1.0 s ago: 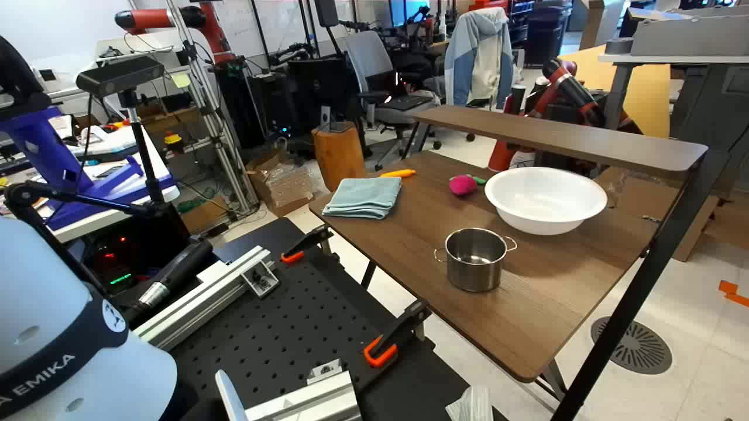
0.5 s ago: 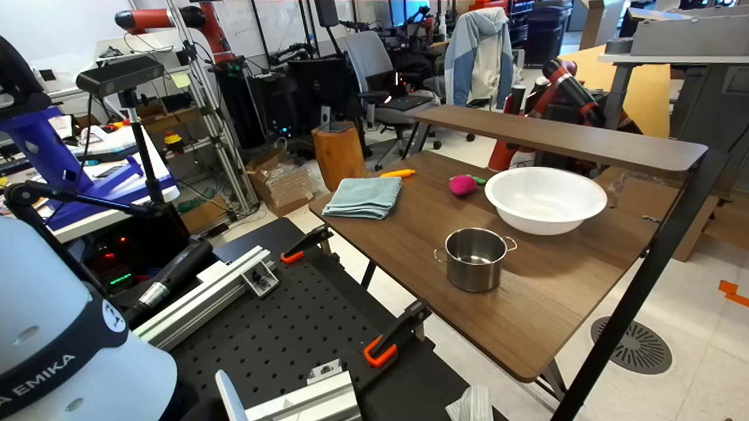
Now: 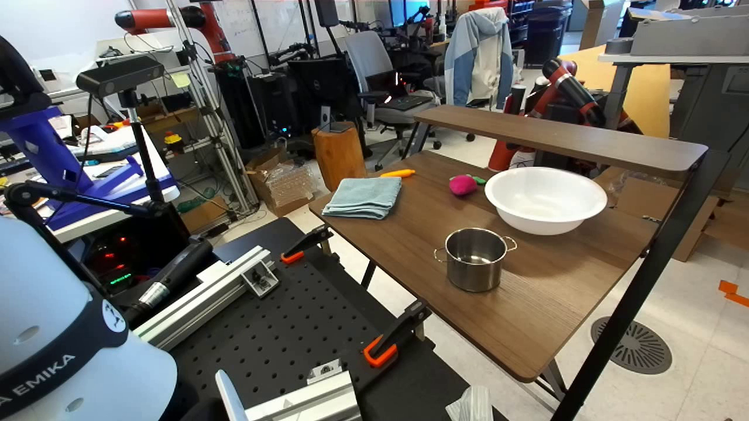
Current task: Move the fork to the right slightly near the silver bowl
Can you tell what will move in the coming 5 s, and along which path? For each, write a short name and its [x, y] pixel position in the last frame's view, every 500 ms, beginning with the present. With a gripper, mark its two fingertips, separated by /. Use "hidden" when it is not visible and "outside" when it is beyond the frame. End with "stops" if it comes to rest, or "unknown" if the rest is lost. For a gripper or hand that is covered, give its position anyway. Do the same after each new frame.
gripper: outside/[336, 24] [357, 35]/[313, 35] [359, 62]/[336, 52] [376, 88]/[363, 76] [393, 120]/[384, 108] [398, 144]/[391, 131] [406, 159]/[400, 147] [405, 172]/[399, 161] [407, 178]/[401, 167] [408, 180]/[402, 171] [409, 177]/[406, 174]

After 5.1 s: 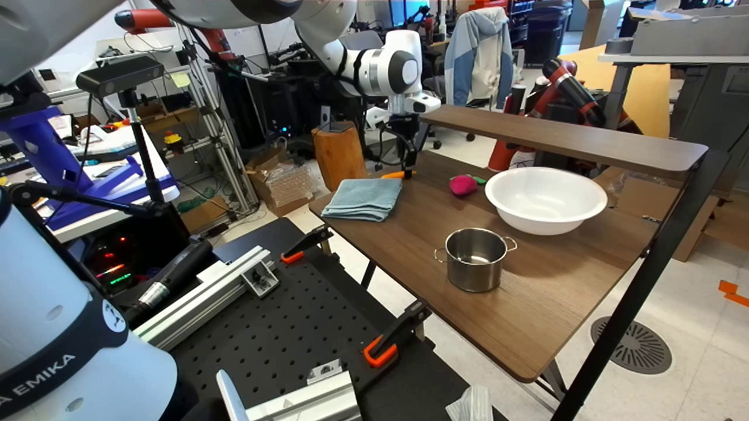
fork with orange handle: [392, 177] [391, 161] [390, 146] [396, 150] [401, 153] [412, 179] [416, 202] [419, 221] [421, 229] stops
gripper: [408, 177]/[406, 174] [409, 172]/[407, 169] [407, 147]/[405, 144] [417, 139]/[414, 136] [422, 155]/[419, 152] [433, 180]/[430, 176] [440, 205]/[437, 199] [442, 226]/[439, 220] [443, 237]/[440, 231] [445, 237]/[441, 228] [447, 229]/[438, 208]

